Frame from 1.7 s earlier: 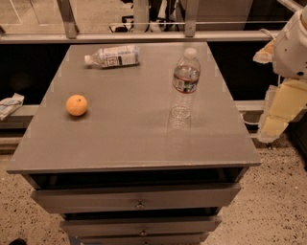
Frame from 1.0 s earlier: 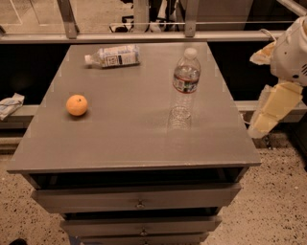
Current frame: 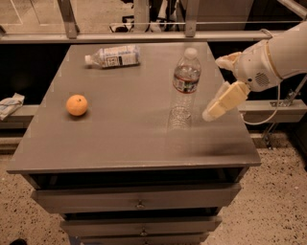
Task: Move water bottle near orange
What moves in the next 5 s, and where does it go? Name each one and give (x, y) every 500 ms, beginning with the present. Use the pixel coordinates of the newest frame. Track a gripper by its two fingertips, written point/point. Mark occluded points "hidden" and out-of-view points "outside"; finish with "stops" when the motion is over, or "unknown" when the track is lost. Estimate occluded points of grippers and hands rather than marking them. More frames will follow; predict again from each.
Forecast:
clear water bottle with red-edged label: (185, 85) (185, 85) (184, 86) (184, 85) (187, 76) (187, 69) (181, 72) (153, 76) (131, 75) (113, 75) (105, 74)
robot gripper with yellow fingers: (206, 117)/(216, 62) (188, 115)/(199, 64) (177, 107)/(186, 69) (172, 98)/(179, 76) (174, 87)/(180, 70) (175, 81)/(180, 63) (169, 85)/(175, 67) (142, 87)/(148, 70) (120, 86)/(126, 69) (102, 85)/(108, 67) (92, 80)/(98, 66)

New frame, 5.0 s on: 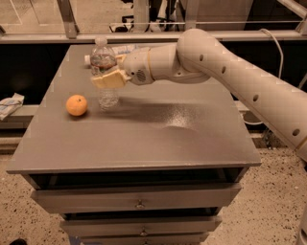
clear water bottle with red-edged label: (105, 74) (103, 75) (102, 75) (104, 76) (108, 76) (111, 75) (113, 75) (102, 77) (95, 74) (94, 71) (99, 71)
robot gripper with yellow fingers: (92, 80)/(98, 66) (89, 80)/(96, 66) (89, 81)/(96, 67) (90, 83)/(97, 68) (95, 92)/(104, 62) (101, 100)/(112, 54) (106, 97)/(117, 50) (93, 85)/(101, 55) (88, 76)/(94, 58) (89, 71)/(94, 57) (93, 71)/(97, 56)

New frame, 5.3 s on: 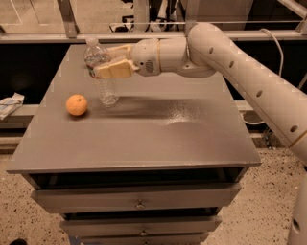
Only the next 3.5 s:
robot gripper with yellow fingers: (95, 71)/(99, 57) (95, 72)/(99, 58) (94, 73)/(99, 59) (95, 76)/(100, 59) (96, 82)/(104, 57) (105, 87)/(121, 48) (116, 83)/(132, 43) (138, 76)/(151, 33)

